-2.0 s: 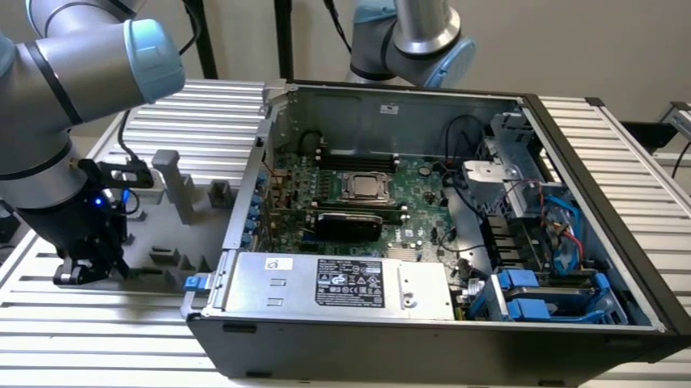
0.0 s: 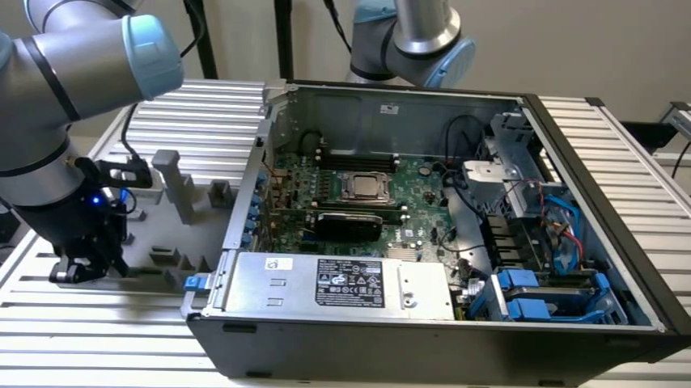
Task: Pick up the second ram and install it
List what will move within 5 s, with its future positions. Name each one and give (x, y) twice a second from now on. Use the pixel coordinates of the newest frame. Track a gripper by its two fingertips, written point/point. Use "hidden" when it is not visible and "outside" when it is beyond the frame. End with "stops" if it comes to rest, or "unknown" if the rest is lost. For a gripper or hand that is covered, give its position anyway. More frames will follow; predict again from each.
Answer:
green RAM stick: (112, 272) (106, 265) (99, 257) (92, 250) (86, 239) (82, 227) (83, 216) (87, 203) (91, 189) (95, 176) (106, 165)
gripper: (121, 272)/(119, 274) (117, 267)/(116, 270) (112, 260)/(110, 263) (104, 251)/(103, 253) (97, 240)/(95, 243) (91, 229)/(90, 232) (89, 218)/(88, 220) (91, 205)/(89, 207) (96, 192)/(94, 194) (105, 178)/(103, 181) (116, 166)/(115, 169)

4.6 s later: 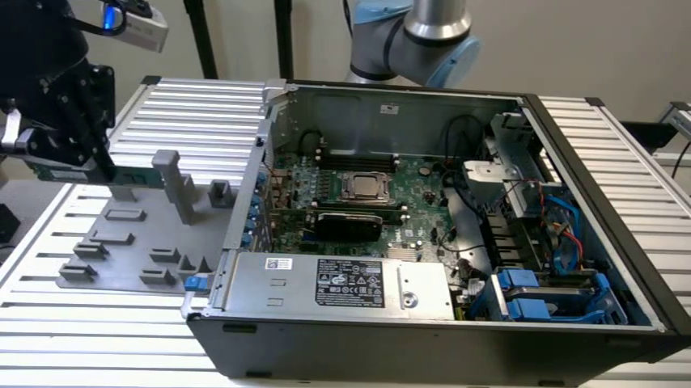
green RAM stick: (96, 174) (108, 163) (123, 157) (139, 152) (157, 149) (173, 145) (189, 141) (205, 138) (218, 132) (231, 126) (243, 121)
gripper: (107, 176)/(105, 178) (119, 165)/(117, 167) (134, 157)/(132, 160) (151, 154)/(149, 156) (168, 151)/(167, 153) (187, 148)/(185, 150) (202, 144)/(201, 147) (216, 140)/(215, 142) (229, 135)/(228, 137) (241, 129)/(240, 131) (253, 124)/(252, 126)

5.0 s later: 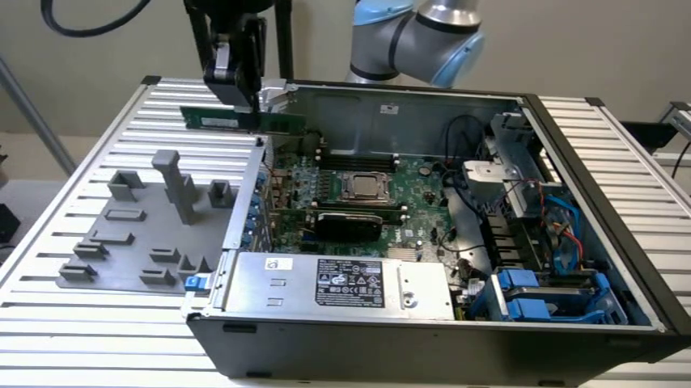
green RAM stick: (243, 121) (262, 118) (281, 116) (302, 114) (323, 113) (340, 114) (348, 114) (351, 113) (356, 114) (363, 115) (370, 116)
gripper: (253, 124)/(252, 126) (270, 120)/(269, 122) (290, 118)/(290, 120) (311, 117)/(310, 119) (331, 116)/(331, 118) (348, 117)/(348, 119) (354, 117)/(354, 119) (357, 115)/(357, 117) (360, 114)/(360, 116) (366, 115)/(367, 117) (378, 116)/(379, 118)

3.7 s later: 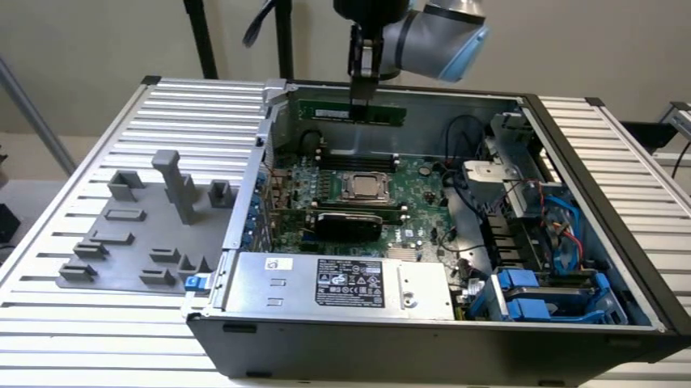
green RAM stick: (352, 113) (359, 114) (365, 115) (372, 116) (379, 117) (379, 119) (379, 120) (379, 122) (378, 127) (377, 132) (376, 137)
gripper: (358, 115)/(358, 117) (361, 114)/(361, 116) (371, 116)/(372, 117) (381, 117)/(381, 119) (384, 119)/(384, 121) (384, 122)/(384, 124) (384, 123)/(384, 124) (384, 123)/(384, 124) (384, 124)/(384, 125) (382, 131)/(382, 132) (381, 139)/(381, 141)

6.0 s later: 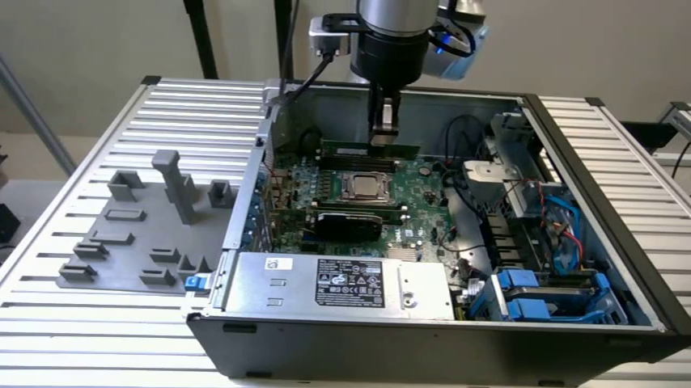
green RAM stick: (370, 151) (366, 156) (364, 161) (363, 165) (362, 169) (361, 174) (361, 178) (361, 182) (360, 186) (360, 189) (360, 192)
gripper: (375, 152)/(375, 154) (370, 157)/(370, 159) (368, 162)/(368, 164) (367, 166)/(368, 168) (367, 171)/(367, 173) (366, 175)/(366, 177) (366, 180)/(366, 181) (365, 184)/(365, 186) (365, 188)/(365, 190) (365, 191)/(365, 193) (365, 194)/(365, 196)

